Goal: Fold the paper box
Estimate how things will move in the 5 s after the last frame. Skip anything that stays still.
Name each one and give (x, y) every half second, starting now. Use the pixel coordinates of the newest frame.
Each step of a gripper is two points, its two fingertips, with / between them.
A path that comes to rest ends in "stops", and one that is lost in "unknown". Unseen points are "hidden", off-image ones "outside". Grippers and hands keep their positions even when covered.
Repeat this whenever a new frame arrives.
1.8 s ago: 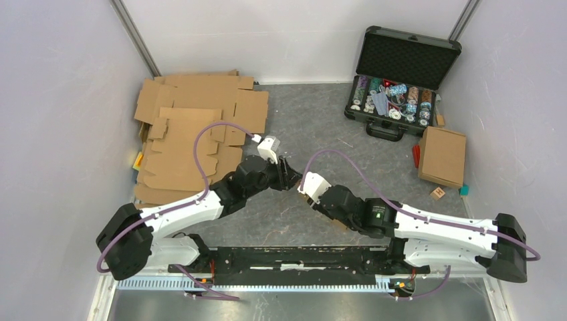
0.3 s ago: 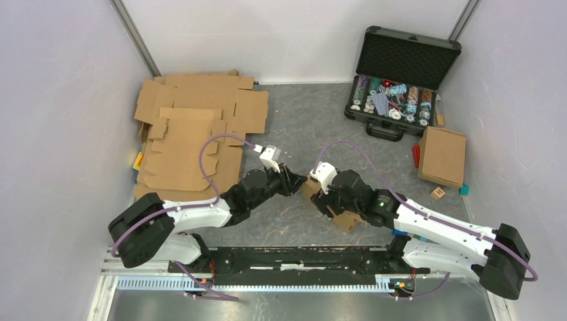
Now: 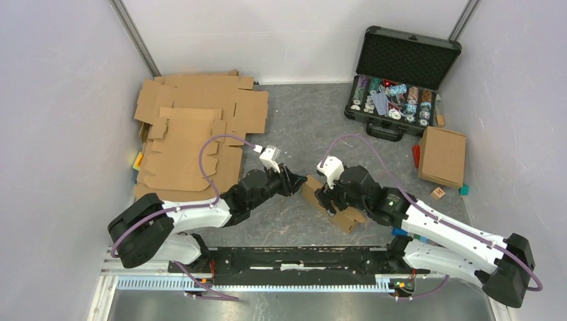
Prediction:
brown cardboard box: (332, 204) (332, 204) (332, 204) (333, 204) (333, 203) (333, 203) (317, 198) (300, 192) (282, 185) (273, 182) (272, 181)
robot's left gripper: (302, 178)/(306, 179) (302, 178)/(306, 179) (302, 178)/(306, 179) (302, 178)/(306, 179) (302, 178)/(307, 179) (303, 177)/(307, 178) (290, 177)/(300, 179) (263, 173)/(281, 176) (233, 170)/(253, 165) (231, 179)/(250, 167) (234, 188)/(244, 167)
robot's right gripper: (320, 202)/(335, 185) (326, 188)/(331, 183) (328, 196)/(328, 196) (336, 197)/(336, 197) (335, 206)/(343, 196) (331, 213)/(344, 196) (329, 208)/(334, 201) (308, 203)/(312, 195) (283, 186)/(285, 178) (275, 184)/(276, 173) (274, 185)/(276, 172)

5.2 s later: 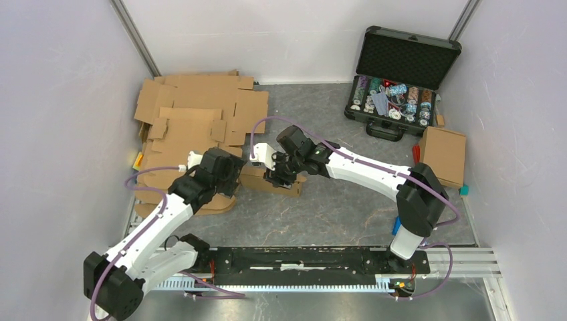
robot's right gripper: (274, 185)/(275, 172) (273, 188)/(276, 166) (281, 182)/(289, 158) (300, 180)/(307, 167) (302, 182)/(308, 172) (300, 183)/(306, 172) (302, 182)/(304, 179) (300, 180)/(300, 179) (297, 179)/(298, 178) (296, 179)/(302, 174) (296, 184)/(309, 168)

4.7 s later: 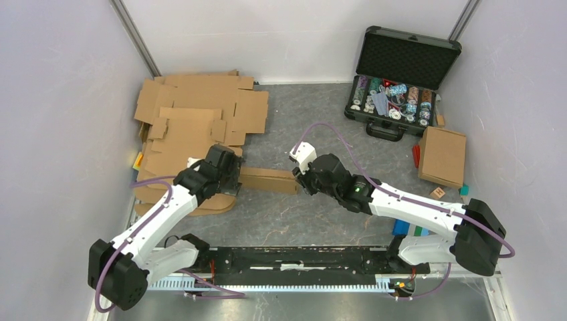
brown cardboard box: (269, 180) (269, 180) (268, 181) (268, 181) (269, 181) (270, 181) (275, 180) (284, 180) (294, 182) stops
robot's left gripper: (240, 182)/(243, 161) (223, 177)/(237, 159) (232, 163)/(253, 162) (251, 151)/(269, 163) (259, 147)/(268, 171) (260, 161)/(262, 184) (262, 171)/(263, 182) (285, 173)/(286, 180) (285, 165)/(289, 186) (264, 162)/(276, 182) (263, 167)/(275, 185)
robot's right gripper: (297, 178)/(302, 173) (296, 185)/(311, 167) (302, 188)/(316, 170) (306, 186)/(321, 166) (308, 194)/(322, 173) (310, 200)/(322, 178) (311, 201)/(322, 179) (311, 201)/(323, 180) (322, 192)/(339, 175) (320, 193)/(337, 177) (319, 186)/(337, 170)

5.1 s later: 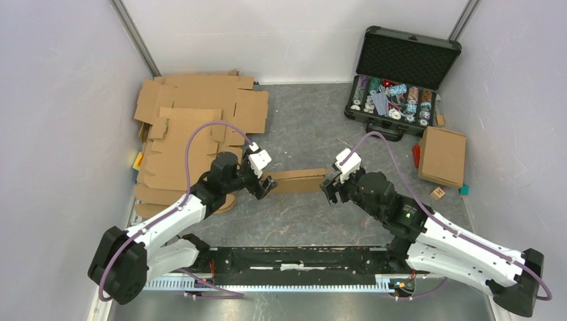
brown cardboard box: (294, 182) (295, 177) (297, 180) (296, 191) (300, 199) (301, 205) (302, 207) (302, 207) (302, 205) stops
robot's left gripper: (265, 167)/(276, 184) (272, 173)/(279, 183) (279, 182)/(283, 188) (274, 192)/(279, 198) (277, 199)/(281, 206) (279, 205)/(282, 212) (279, 207)/(283, 214) (280, 207)/(283, 215) (279, 207)/(282, 214) (282, 198)/(286, 205) (283, 193)/(288, 204)
robot's right gripper: (320, 184)/(339, 168) (329, 184)/(347, 167) (333, 182)/(347, 167) (336, 186)/(350, 170) (334, 186)/(343, 169) (331, 189)/(334, 175) (333, 185)/(334, 178) (331, 183)/(332, 181) (330, 183)/(330, 183) (333, 178)/(333, 178) (333, 180)/(333, 180)

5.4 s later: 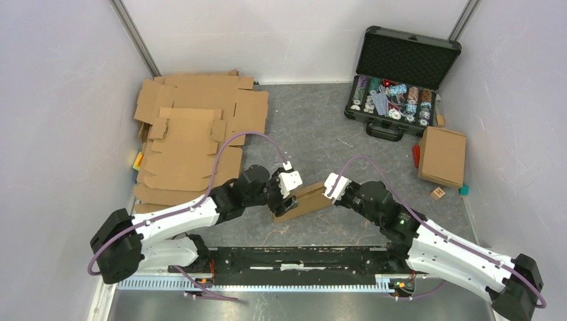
robot's left gripper: (291, 188)/(297, 204) (311, 180)/(317, 196) (315, 185)/(320, 195) (316, 188)/(320, 195) (319, 185)/(323, 192) (320, 188)/(323, 195) (320, 188)/(324, 195) (320, 186)/(324, 193) (317, 187)/(323, 202) (301, 184)/(309, 202) (304, 191)/(308, 198)

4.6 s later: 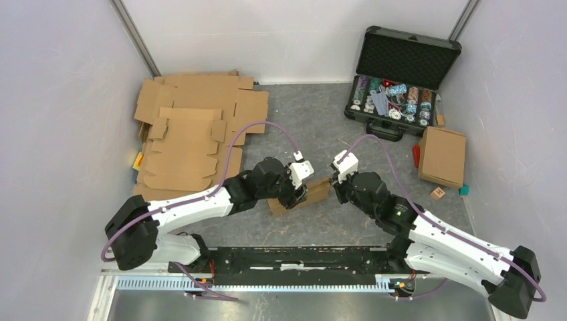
robot's left gripper: (300, 186)/(306, 198) (305, 191)/(308, 198) (305, 190)/(309, 197) (306, 190)/(309, 197) (308, 191)/(311, 198) (309, 191)/(312, 198) (309, 191)/(312, 198) (309, 191)/(312, 199) (306, 187)/(312, 202) (306, 188)/(306, 188) (295, 198)/(295, 198)
robot's right gripper: (330, 180)/(330, 180) (332, 179)/(332, 179) (331, 178)/(331, 178) (332, 179)/(332, 179) (324, 174)/(342, 167) (333, 172)/(337, 170) (337, 181)/(337, 181) (332, 181)/(332, 181) stops

